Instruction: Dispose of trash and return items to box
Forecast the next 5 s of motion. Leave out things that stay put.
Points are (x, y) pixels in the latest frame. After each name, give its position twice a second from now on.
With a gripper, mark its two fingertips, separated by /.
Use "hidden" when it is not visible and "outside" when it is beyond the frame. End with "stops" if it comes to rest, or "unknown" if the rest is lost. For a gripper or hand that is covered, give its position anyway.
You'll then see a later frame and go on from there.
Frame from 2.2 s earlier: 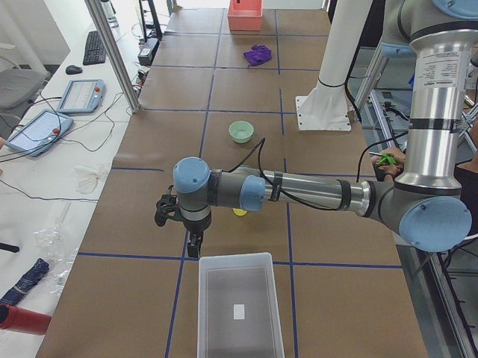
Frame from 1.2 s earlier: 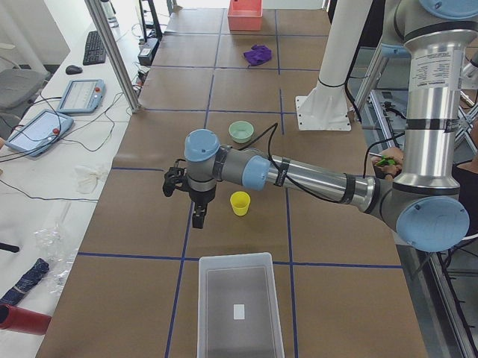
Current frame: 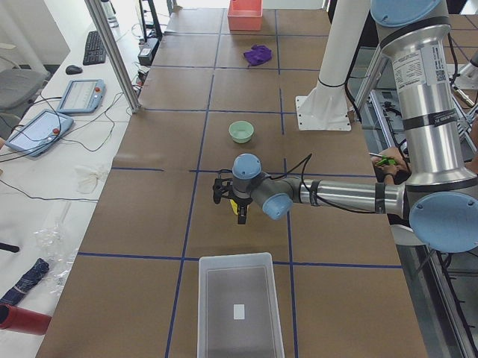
yellow cup: (240, 204) (240, 204) (240, 204) (240, 195) (234, 196) (224, 202) (214, 207) (209, 214) (205, 221) (207, 234) (216, 252)
purple cloth: (258, 55) (258, 55) (258, 55) (258, 55) (258, 55) (258, 55) (258, 55) (258, 55) (258, 55) (260, 54) (252, 41)
robot's left gripper: (240, 220)/(241, 199) (243, 221)/(244, 201) (242, 218)/(243, 206) (241, 205)/(241, 204) (237, 195)/(237, 194) (218, 203)/(218, 202) (209, 213)/(209, 212) (203, 227)/(203, 226) (200, 231)/(201, 230) (202, 243)/(202, 242) (209, 261)/(210, 260)
robot's right gripper: (235, 2)/outside (235, 1)/outside (234, 1)/outside (233, 1)/outside (233, 7)/(233, 2) (236, 18)/(236, 14) (248, 38)/(247, 32) (261, 54)/(257, 49) (264, 58)/(260, 52) (264, 53)/(263, 53) (258, 43)/(257, 43)

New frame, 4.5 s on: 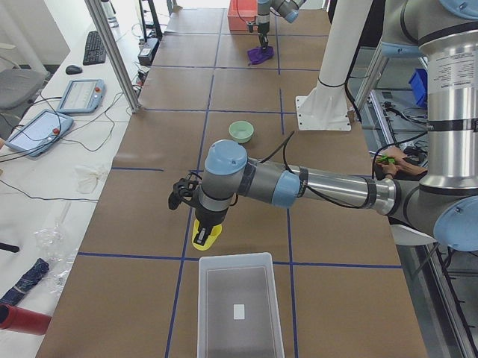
yellow cup: (207, 234) (216, 252) (225, 270) (233, 283) (237, 284) stops
purple cloth: (260, 54) (252, 41) (244, 27) (238, 16) hidden hidden hidden hidden hidden (251, 14) (251, 14)
robot's left gripper: (202, 243)/(202, 242) (209, 261)/(210, 260) (221, 280)/(221, 279) (231, 291)/(231, 290) (240, 291)/(240, 290) (237, 295)/(239, 285) (218, 272)/(228, 247) (210, 228)/(218, 204) (211, 187)/(218, 166) (219, 155)/(224, 136) (231, 134)/(233, 116)
robot's right gripper: (264, 53)/(263, 53) (257, 43)/(257, 43) (248, 29)/(248, 28) (239, 11)/(239, 11) outside outside outside outside outside outside outside

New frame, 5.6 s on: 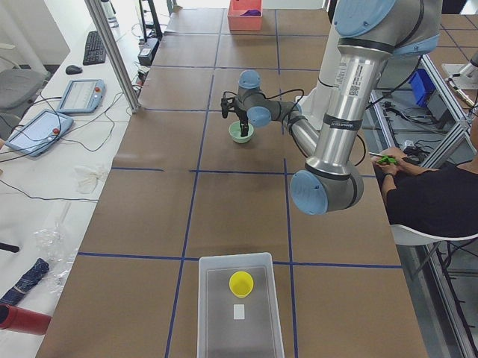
light green bowl: (241, 131) (241, 131) (239, 129) (237, 127) (235, 125) (223, 135) (209, 148) (213, 198) (218, 249) (223, 300) (235, 316)
robot's left gripper: (242, 136)/(241, 120) (242, 143)/(240, 128) (243, 147)/(242, 135) (244, 145)/(243, 140) (239, 137)/(239, 137) (217, 143)/(217, 143) (199, 175)/(199, 175) (189, 222)/(189, 221) (192, 283)/(192, 282) (214, 317)/(214, 316) (226, 331)/(227, 330)

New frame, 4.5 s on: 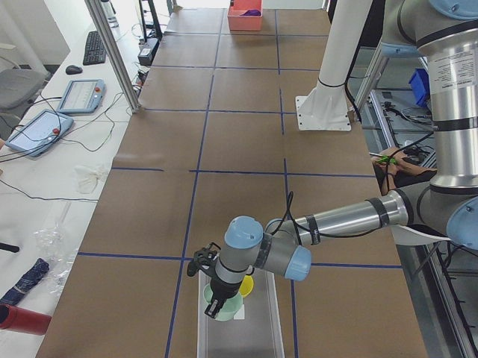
light green bowl: (223, 301) (235, 316) (235, 327) (235, 335) stops
robot's left gripper: (214, 317)/(215, 316) (226, 331)/(227, 330) (226, 340)/(233, 328) (214, 323)/(229, 299) (212, 286)/(223, 261) (211, 262)/(219, 236) (210, 257)/(217, 231) stops

